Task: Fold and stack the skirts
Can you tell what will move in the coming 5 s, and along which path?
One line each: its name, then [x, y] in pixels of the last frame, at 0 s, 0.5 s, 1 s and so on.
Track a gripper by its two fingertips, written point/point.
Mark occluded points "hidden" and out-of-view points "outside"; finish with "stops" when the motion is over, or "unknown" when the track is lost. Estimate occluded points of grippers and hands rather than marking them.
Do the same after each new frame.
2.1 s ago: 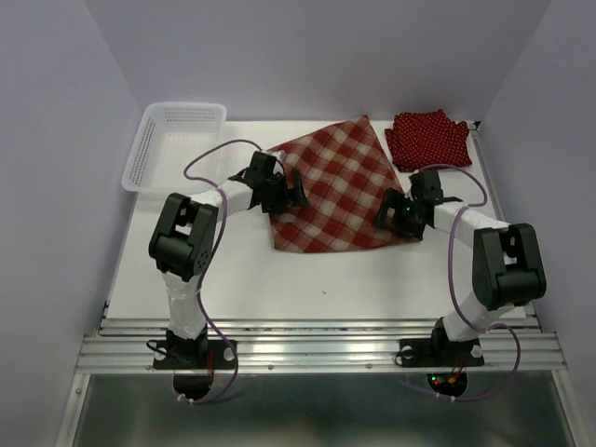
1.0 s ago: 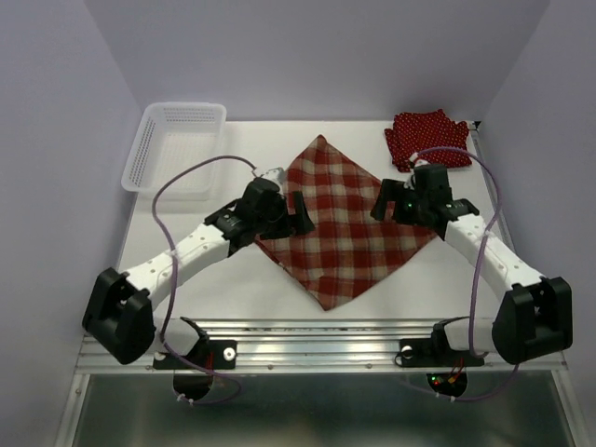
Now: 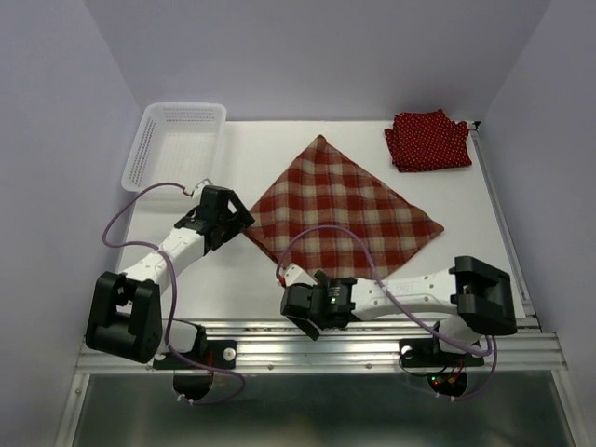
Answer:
red plaid skirt: [339, 223] [339, 223] [341, 222] [285, 200] [275, 154] [360, 123] [326, 200] [326, 202] [327, 206] [329, 217] [329, 238]
robot's left gripper: [226, 237]/[250, 221] [237, 230]/[258, 217] [251, 223]/[251, 223] [222, 138]/[222, 138] [231, 44]/[231, 44] [273, 54]/[273, 54] [242, 211]/[259, 203] [229, 189]/[255, 177] [257, 206]/[282, 197] [256, 228]/[281, 218] [270, 283]/[296, 274]
robot's right gripper: [313, 323]/[332, 299] [317, 316]/[331, 299] [326, 298]/[326, 298] [324, 240]/[324, 240] [363, 135]/[363, 135] [412, 76]/[412, 76] [339, 254]/[358, 232] [329, 235]/[357, 218] [307, 266]/[332, 255] [322, 282]/[348, 273] [362, 292]/[395, 290]

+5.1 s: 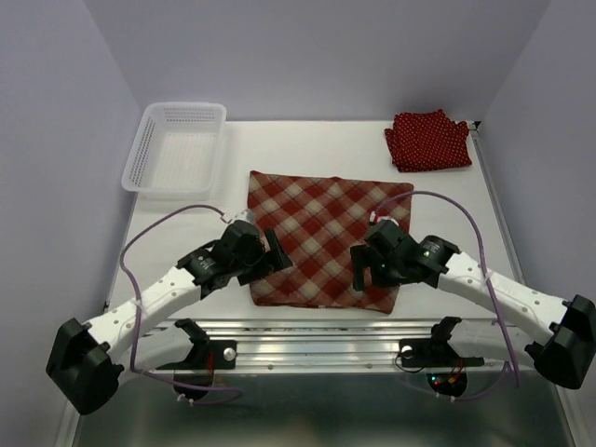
red plaid skirt: [329, 241] [329, 241] [329, 241] [331, 240] [331, 242] [330, 245] [328, 248] [328, 248] [328, 248] [324, 223] [323, 212]
robot's left gripper: [263, 272]/[289, 262] [182, 238]/[205, 215] [168, 242]/[192, 219] [177, 238]/[201, 217] [213, 218]/[237, 202] [223, 210]/[246, 195] [227, 203]/[243, 194] [242, 200]/[253, 196] [246, 197]/[246, 197] [238, 150]/[238, 150] [273, 121]/[273, 121]
robot's right gripper: [353, 285]/[385, 281] [249, 319]/[274, 295] [241, 308]/[260, 286] [260, 295]/[260, 295] [270, 295]/[270, 295] [273, 296]/[273, 296] [276, 295]/[276, 295] [277, 293]/[277, 293] [281, 292]/[281, 292] [302, 269]/[302, 269] [321, 251]/[321, 251]

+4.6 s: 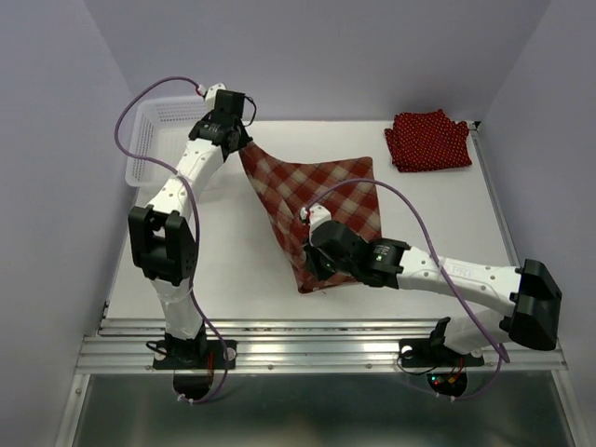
red plaid skirt: [322, 216] [323, 211] [328, 208] [334, 205] [338, 205] [339, 206] [340, 206] [340, 206] [333, 211] [326, 220] [326, 223]
robot's left gripper: [238, 142]/[238, 142] [284, 124]/[284, 124] [311, 116]/[311, 116] [327, 128]/[327, 128] [337, 134]/[337, 134] [333, 141]/[354, 132] [315, 98]/[343, 91] [291, 163]/[318, 158] [289, 197]/[315, 193] [270, 209]/[298, 203] [303, 231]/[332, 240]
robot's right gripper: [306, 265]/[306, 265] [326, 249]/[326, 249] [352, 234]/[352, 234] [365, 243]/[365, 243] [372, 249]/[372, 249] [368, 252]/[391, 256] [361, 223]/[391, 227] [349, 228]/[378, 228] [343, 239]/[370, 240] [322, 265]/[348, 264] [363, 180]/[391, 190]

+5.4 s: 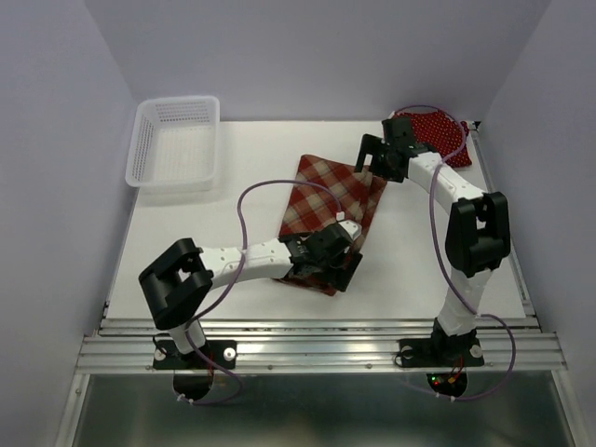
red plaid skirt: [328, 223] [328, 223] [329, 222] [333, 220] [340, 224] [345, 229] [343, 229] [343, 229] [342, 225] [341, 217] [340, 218]
robot's left gripper: [322, 268]/[347, 283] [331, 280]/[331, 280] [329, 274]/[329, 274] [333, 268]/[333, 268] [338, 282]/[338, 282] [332, 287]/[347, 296] [318, 270]/[345, 282] [305, 248]/[331, 252] [305, 257]/[330, 261] [285, 241]/[312, 241] [282, 251]/[309, 246]
robot's right gripper: [357, 169]/[384, 177] [355, 168]/[378, 173] [368, 172]/[368, 172] [374, 157]/[374, 157] [387, 174]/[387, 174] [394, 189]/[403, 191] [380, 160]/[407, 165] [362, 198]/[385, 203] [364, 190]/[388, 194] [365, 191]/[390, 194] [363, 159]/[388, 161]

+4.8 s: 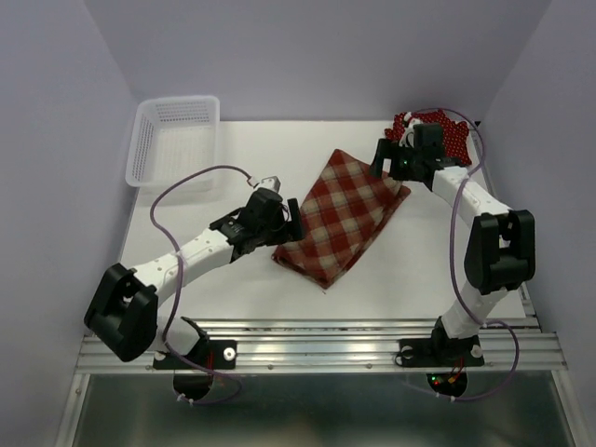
red plaid skirt: [340, 218] [340, 218] [333, 223] [323, 226] [312, 230] [308, 231] [311, 231] [312, 229] [315, 228] [314, 227] [319, 229]
robot's left gripper: [277, 237]/[305, 233] [300, 245]/[326, 240] [278, 223]/[302, 215] [269, 187]/[295, 183] [226, 210]/[254, 203] [221, 223]/[247, 216] [241, 221]/[246, 220] [246, 211]/[246, 211] [257, 204]/[257, 204] [256, 196]/[256, 196] [291, 191]/[291, 191]
robot's right gripper: [368, 171]/[393, 173] [362, 177]/[386, 179] [370, 204]/[394, 212] [358, 232]/[385, 241] [362, 220]/[391, 226] [356, 222]/[385, 224] [358, 220]/[388, 223] [365, 218]/[395, 223] [361, 224]/[381, 227] [361, 234]/[369, 235] [354, 238]/[358, 239]

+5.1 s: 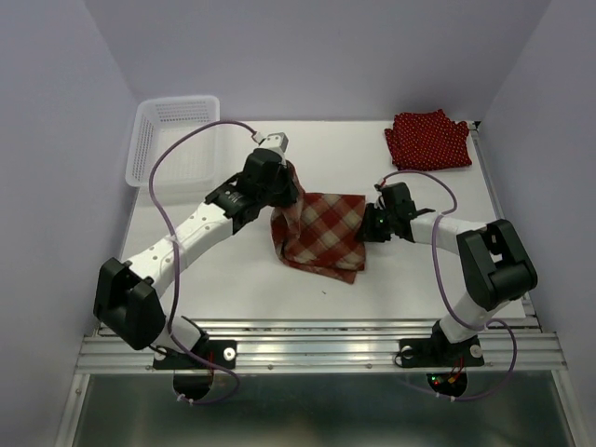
red plaid skirt: [319, 229] [325, 234] [327, 236] [327, 237] [327, 237] [327, 237] [327, 237] [334, 244] stops
robot's left gripper: [297, 192]/[297, 192] [340, 206]/[340, 206] [353, 220]/[353, 220] [352, 225]/[362, 227] [347, 204]/[375, 210] [273, 190]/[302, 184] [252, 200]/[280, 190] [259, 205]/[287, 196] [288, 212]/[315, 211] [338, 244]/[359, 254] [334, 264]/[352, 275]
robot's right gripper: [354, 239]/[357, 239] [352, 241]/[356, 242] [352, 241]/[356, 242] [363, 233]/[375, 235] [374, 207]/[403, 212] [334, 222]/[356, 217] [309, 235]/[331, 229] [326, 270]/[347, 264] [337, 209]/[363, 207] [338, 196]/[360, 203] [341, 209]/[361, 219]

